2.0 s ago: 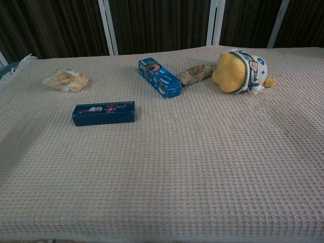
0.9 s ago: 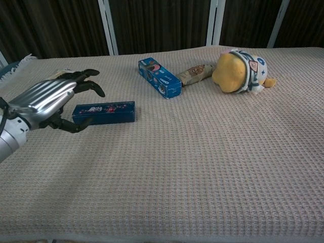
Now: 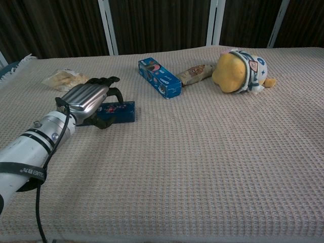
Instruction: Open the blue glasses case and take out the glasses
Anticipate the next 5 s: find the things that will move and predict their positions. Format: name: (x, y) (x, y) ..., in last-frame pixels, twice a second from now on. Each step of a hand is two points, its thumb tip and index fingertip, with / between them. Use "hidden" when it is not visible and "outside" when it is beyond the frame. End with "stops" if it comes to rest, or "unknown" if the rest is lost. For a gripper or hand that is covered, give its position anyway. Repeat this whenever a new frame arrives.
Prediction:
blue glasses case: (104, 113) (104, 113) (104, 113) (104, 112) (105, 109) (106, 108) (106, 108) (106, 108) (106, 108) (99, 114) (84, 129)
five-fingered robot hand: (115, 117)/(122, 103) (118, 116)/(123, 106) (118, 114)/(120, 107) (117, 109)/(120, 105) (115, 95)/(118, 90) (111, 89)/(116, 72) (107, 90)/(119, 78) (88, 103)/(102, 98) (77, 110)/(89, 111) (64, 116)/(74, 119) (60, 144)/(72, 142)

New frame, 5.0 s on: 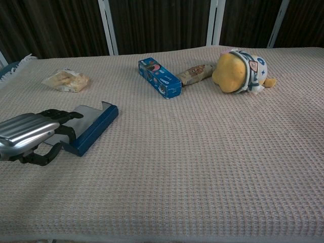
blue glasses case: (84, 129) (81, 153) (104, 167) (111, 161) (112, 159) (112, 159) (112, 159) (112, 159) (110, 147) (104, 129) (104, 128)
wire-rimmed glasses: hidden (92, 144) (112, 151) (113, 144) (113, 143) (113, 143) (113, 143) (113, 143) (111, 131) (106, 121) (111, 147)
five-fingered robot hand: (60, 144)/(72, 142) (86, 164)/(100, 160) (122, 161)/(134, 158) (121, 146)/(136, 140) (110, 131)/(121, 119) (110, 134)/(120, 119) (112, 136)/(120, 126) (113, 136)/(119, 128) (111, 124)/(117, 115) (104, 105)/(108, 97) (103, 104)/(106, 97)

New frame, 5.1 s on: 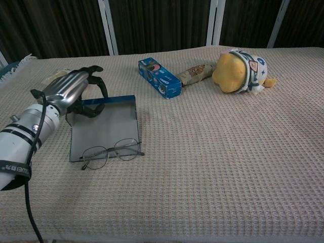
blue glasses case: (104, 129) (106, 122) (109, 123) stops
wire-rimmed glasses: (112, 153) (112, 153) (112, 153) (112, 153) (112, 153) (112, 153) (112, 153) (113, 153) (114, 153) (121, 149) (140, 150)
five-fingered robot hand: (103, 105)/(106, 98) (104, 101)/(109, 84) (106, 105)/(112, 72) (106, 139)/(123, 109) (110, 148)/(123, 123) (110, 152)/(119, 138) (113, 153)/(120, 142) (116, 151)/(120, 145) (115, 150)/(118, 147) (121, 147)/(123, 144) (139, 147)/(142, 144)

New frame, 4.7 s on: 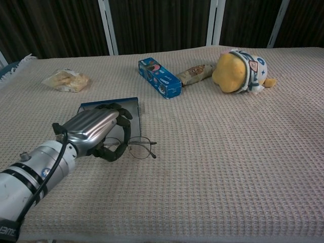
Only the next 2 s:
wire-rimmed glasses: (125, 147) (150, 151) (169, 155) stops
five-fingered robot hand: (125, 145)/(127, 143) (149, 147)/(152, 145) (167, 150)/(175, 133) (115, 140)/(132, 98) outside

